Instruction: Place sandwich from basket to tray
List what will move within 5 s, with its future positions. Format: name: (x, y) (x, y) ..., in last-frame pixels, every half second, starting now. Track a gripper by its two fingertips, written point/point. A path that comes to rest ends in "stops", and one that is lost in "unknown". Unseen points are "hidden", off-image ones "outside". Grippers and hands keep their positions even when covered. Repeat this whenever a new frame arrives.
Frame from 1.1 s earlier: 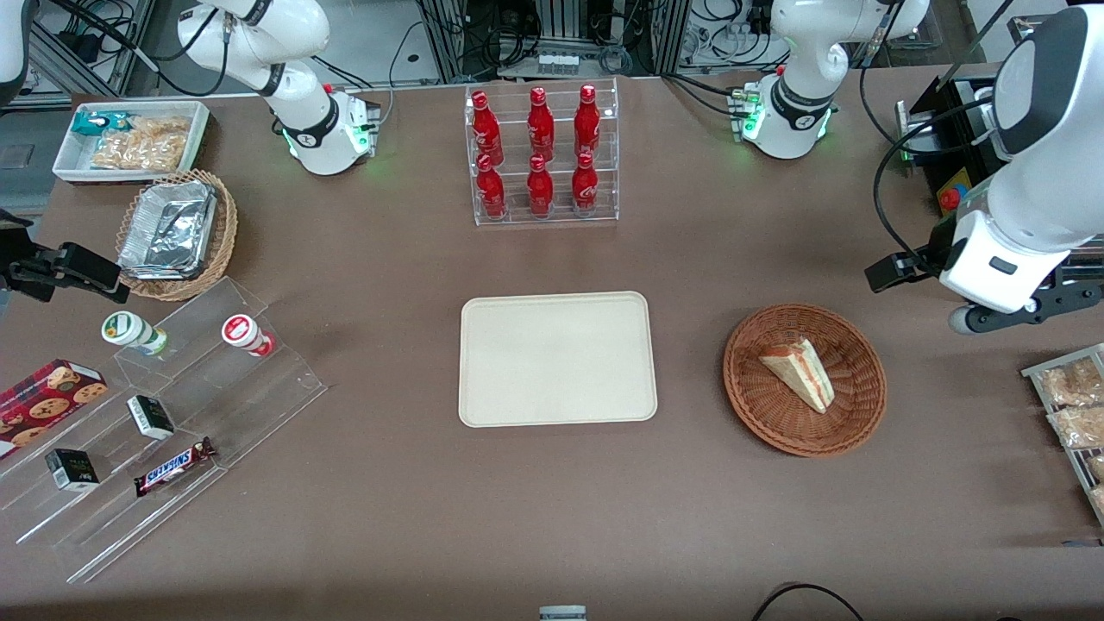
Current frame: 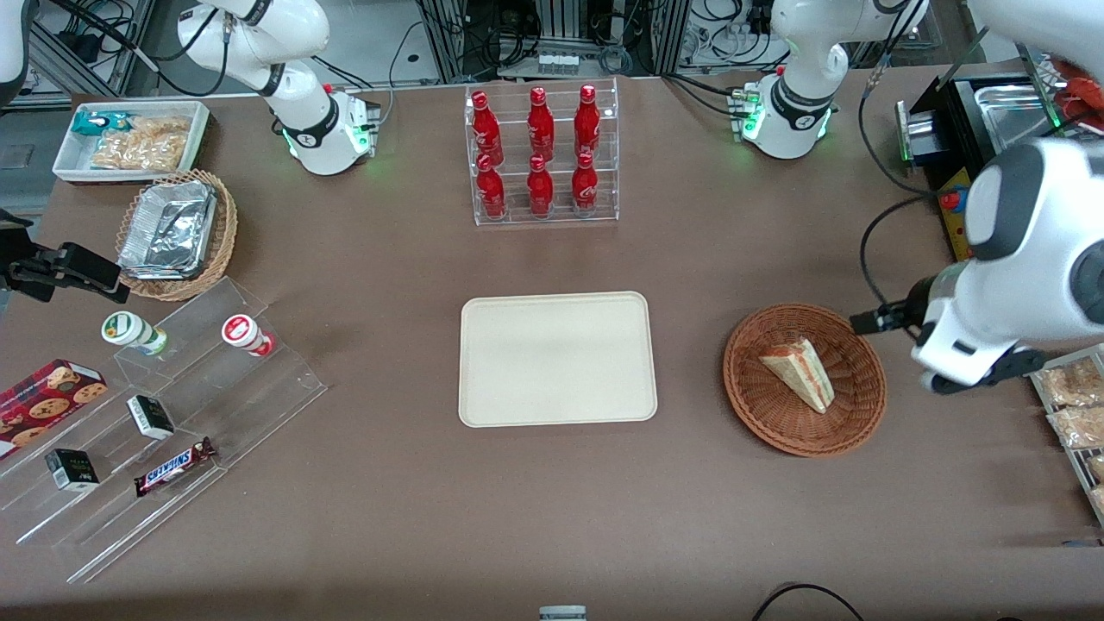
triangular sandwich: (799, 373) (799, 373) (799, 373) (799, 373) (794, 377) (743, 378) (662, 364) hidden hidden (564, 352) (564, 352)
gripper: (860, 322)/(919, 305) (812, 382)/(858, 360) (795, 385)/(834, 358) (786, 387)/(819, 356) (789, 377)/(804, 363) (756, 390)/(764, 386) (624, 346)/(632, 345) (572, 347)/(580, 346) (554, 349)/(585, 346) (592, 378)/(644, 366) (771, 336)/(830, 316)

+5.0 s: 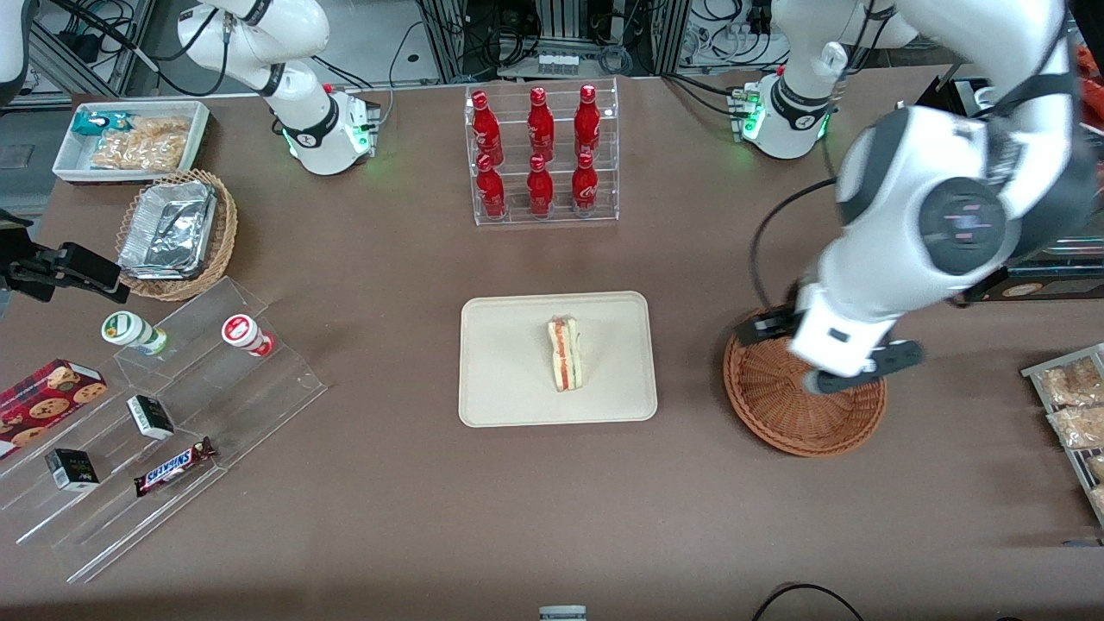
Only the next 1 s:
gripper: (753, 339)/(811, 319) (893, 268)/(963, 256) (910, 209)/(985, 196)

